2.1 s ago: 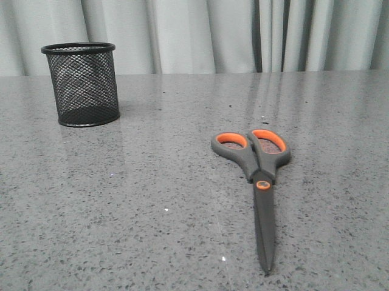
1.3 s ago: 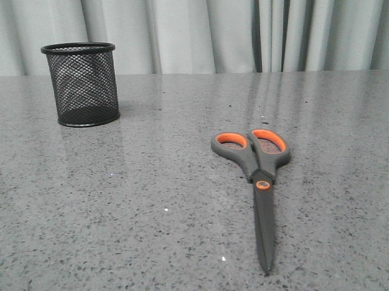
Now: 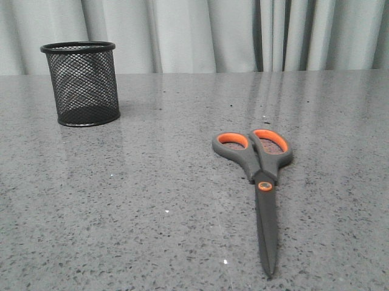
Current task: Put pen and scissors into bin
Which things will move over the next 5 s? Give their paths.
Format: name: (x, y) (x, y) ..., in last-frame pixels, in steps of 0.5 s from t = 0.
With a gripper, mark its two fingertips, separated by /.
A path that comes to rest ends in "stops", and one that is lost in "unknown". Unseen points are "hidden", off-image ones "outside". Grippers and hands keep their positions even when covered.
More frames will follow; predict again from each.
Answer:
pink pen: hidden hidden hidden hidden hidden hidden (80, 16) (93, 47) (83, 74) stops
robot's left gripper: outside outside outside outside outside outside outside (107, 20)/(122, 17) outside stops
robot's right gripper: outside outside outside outside outside outside outside outside outside outside (221, 133)/(266, 125)

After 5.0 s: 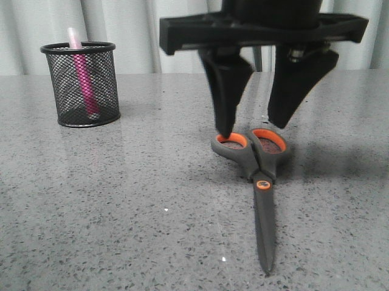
pink pen: (83, 74) (83, 74) (83, 74) (83, 74) (82, 74) (78, 74) (73, 74) stops
gray and orange scissors: (260, 179) (260, 179) (260, 176) (261, 166) hidden hidden (56, 46) stops
robot's right gripper: (221, 133)/(266, 125) (224, 175)/(277, 167) (247, 174)/(277, 173) (208, 108)/(227, 108) outside (66, 5)/(81, 6) (63, 13)/(87, 13) outside outside outside outside

